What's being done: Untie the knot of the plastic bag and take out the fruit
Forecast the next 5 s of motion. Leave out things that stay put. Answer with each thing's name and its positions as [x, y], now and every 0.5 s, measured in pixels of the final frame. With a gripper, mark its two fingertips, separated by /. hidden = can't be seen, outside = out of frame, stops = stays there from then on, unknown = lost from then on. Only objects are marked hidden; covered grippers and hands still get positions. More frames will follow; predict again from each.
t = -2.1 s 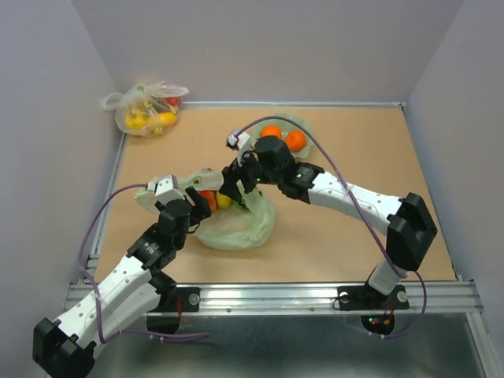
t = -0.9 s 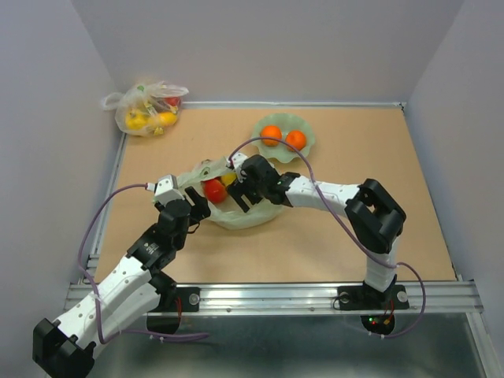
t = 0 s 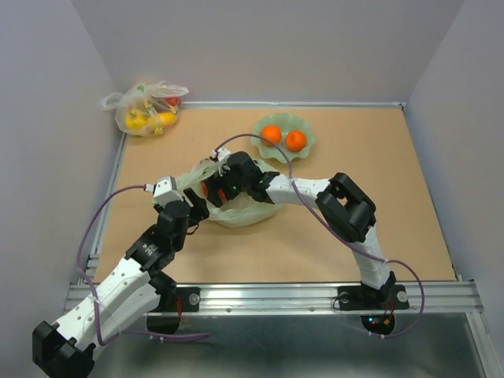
light green plastic bag: [228, 193] [227, 193] [226, 193] [228, 192] [228, 192] [228, 192] [228, 192] [228, 192] [229, 189] [228, 182] [224, 176]
red-orange apple: [213, 190] [214, 185] [223, 176] [267, 140] hidden hidden hidden [283, 147] stops
yellow pear: hidden hidden hidden [228, 180] [228, 180] [228, 180] [228, 180] [228, 180] [227, 178] [225, 173] [223, 169]
robot's right gripper: [207, 199]/[222, 185] [209, 198]/[219, 188] [219, 192]/[228, 179] [259, 146]/[273, 135] [282, 152]/[294, 142] [276, 147]/[295, 132] [257, 133]/[275, 116] [221, 193]/[231, 180] [216, 180]/[230, 171] [217, 178]/[233, 170] [224, 180]/[234, 176]

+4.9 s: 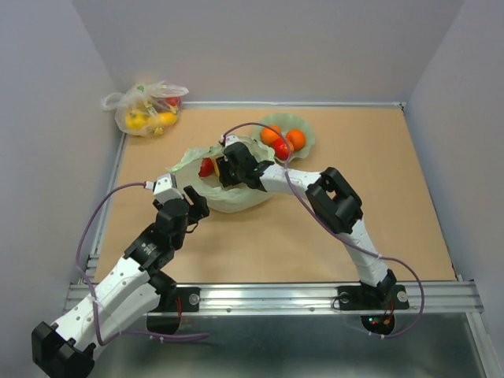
yellow pear: [221, 167] [228, 176] [231, 181] [237, 159] [281, 113] [285, 115] stops
robot's left gripper: [184, 204]/[204, 197] [181, 201]/[202, 194] [183, 194]/[204, 188] [181, 188]/[203, 184] [176, 183]/[199, 181] [173, 185]/[196, 182] [176, 185]/[198, 183] [176, 183]/[199, 181] [175, 184]/[198, 180] [173, 187]/[195, 180] [180, 195]/[202, 186]
robot's right gripper: [222, 178]/[231, 174] [229, 195]/[238, 189] [237, 207]/[245, 199] [240, 176]/[248, 166] [283, 131]/[292, 123] [289, 133]/[297, 126] [289, 131]/[297, 124] [286, 134]/[300, 121] [279, 116]/[298, 100] [227, 171]/[240, 150] [237, 175]/[253, 157]

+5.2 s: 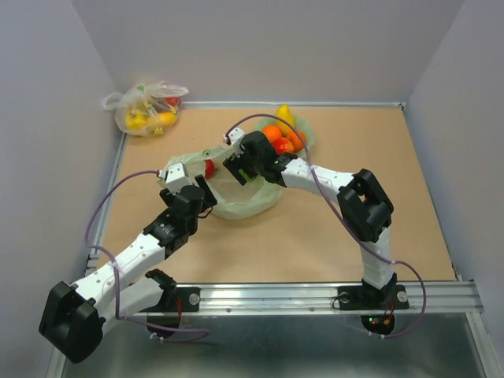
light green plastic bag: [225, 181] [223, 180] [208, 182] [209, 180] [214, 178] [217, 178] [216, 179] [213, 180] stops
small green watermelon: [247, 171] [234, 173] [226, 184] [224, 186] [224, 189] [224, 189] [220, 183] [216, 174] [247, 144] [289, 128] [289, 127]
robot's left gripper: [184, 197]/[208, 189] [184, 196]/[207, 187] [183, 196]/[205, 186] [192, 192]/[194, 191] [193, 188]/[193, 188] [193, 192]/[193, 192] stops
robot's right gripper: [237, 172]/[254, 154] [235, 186]/[247, 175] [226, 190]/[237, 180] [218, 181]/[229, 168] [209, 189]/[219, 173] [211, 195]/[223, 177] [212, 195]/[221, 179] [204, 179]/[212, 160] [252, 126]/[269, 113] [280, 124]/[298, 116] [276, 124]/[298, 114]

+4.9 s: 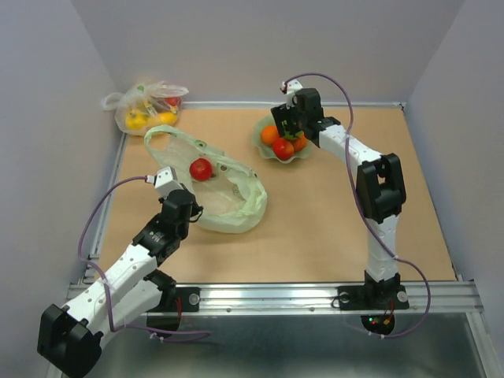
light green plastic bag: [212, 182] [212, 182] [216, 181] [222, 186] [232, 184] [238, 194] [237, 210] [237, 214] [234, 211] [223, 205] [210, 188]
red apple: [201, 169] [201, 169] [202, 173] [209, 186] hidden [230, 204] [239, 211] [240, 216] [239, 207] [237, 181] [268, 139]
robot's left gripper: [191, 195]/[191, 195] [191, 194]/[191, 194] [196, 194]/[196, 194] [204, 199]/[204, 199] [216, 189]/[216, 189] [220, 201]/[220, 201] [212, 216]/[212, 216] [212, 215]/[212, 215] [209, 213]/[209, 213] [198, 205]/[198, 205] [183, 188]/[183, 188]
robot's right gripper: [277, 125]/[298, 115] [272, 108]/[294, 95] [205, 175]/[215, 154] [207, 195]/[216, 177] [213, 193]/[223, 174] [229, 196]/[241, 175] [227, 212]/[237, 193] [235, 225]/[245, 204] [235, 223]/[244, 204] [231, 200]/[241, 179] [260, 148]/[278, 134]

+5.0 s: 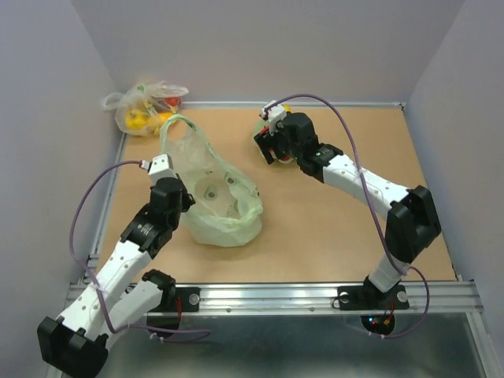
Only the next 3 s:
light green plastic bag: [210, 188] [195, 180] [192, 178] [192, 178] [192, 178] [210, 190] [233, 205]
red apple: [268, 139] [263, 141] [262, 142] [259, 136] stops
robot's left gripper: [183, 188]/[183, 188] [171, 185]/[171, 185] [172, 184]/[172, 184] [172, 184]/[172, 184] [171, 184]/[171, 184] [196, 186]/[196, 186] [189, 209]/[209, 203]
robot's right gripper: [260, 148]/[278, 134] [259, 150]/[276, 139] [259, 146]/[280, 134] [258, 147]/[280, 134] [257, 136]/[279, 124] [278, 116]/[307, 107] [334, 143]/[366, 140]

